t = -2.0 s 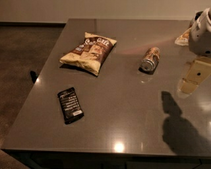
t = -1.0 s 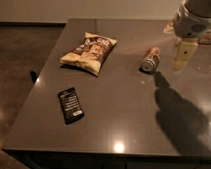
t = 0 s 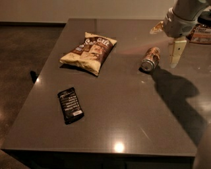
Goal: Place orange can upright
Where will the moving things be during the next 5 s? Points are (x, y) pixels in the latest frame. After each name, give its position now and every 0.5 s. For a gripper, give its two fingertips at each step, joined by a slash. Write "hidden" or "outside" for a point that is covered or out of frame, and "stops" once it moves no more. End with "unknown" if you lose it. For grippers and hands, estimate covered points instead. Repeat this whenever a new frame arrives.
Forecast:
orange can: (151, 59) (151, 59) (151, 59) (151, 59) (151, 59) (150, 59) (149, 58) (152, 53) (155, 47) (155, 45) (154, 44)
robot gripper: (151, 33)/(173, 66) (144, 36)/(172, 66) (140, 39)/(171, 65) (140, 41)/(172, 64) (139, 44)/(172, 65) (140, 53)/(164, 65) (142, 56)/(159, 65) (144, 49)/(161, 59) (147, 42)/(164, 53) (147, 39)/(163, 52) (145, 38)/(162, 51)

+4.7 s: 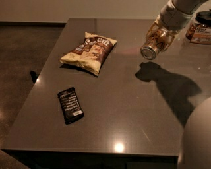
orange can: (154, 44) (155, 45) (159, 48) (164, 51) (168, 55) (172, 56) (176, 51) (185, 45) (189, 43) (188, 42) (186, 43)
robot gripper: (146, 39)/(163, 51) (147, 39)/(163, 52) (153, 40)/(166, 55) (159, 42)/(169, 59) (165, 44)/(173, 62) (171, 44)/(177, 62) (176, 39)/(181, 58) (186, 33)/(190, 51) (190, 30)/(194, 48) (189, 30)/(193, 47) (186, 32)/(191, 47)

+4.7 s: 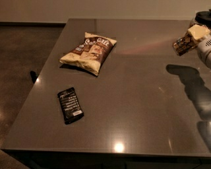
orange can: (188, 42) (185, 44) (183, 46) (182, 49) (182, 52) (180, 55) (176, 60) (173, 64) (171, 66) (169, 68) (167, 70)
robot gripper: (188, 30)/(193, 47) (185, 32)/(190, 47) (182, 35)/(188, 47) (179, 38)/(187, 47) (176, 44)/(186, 48) (172, 51)/(184, 48) (167, 57)/(181, 52) (163, 62)/(178, 55) (161, 65)/(176, 57) (159, 67)/(173, 58) (157, 68)/(171, 59)

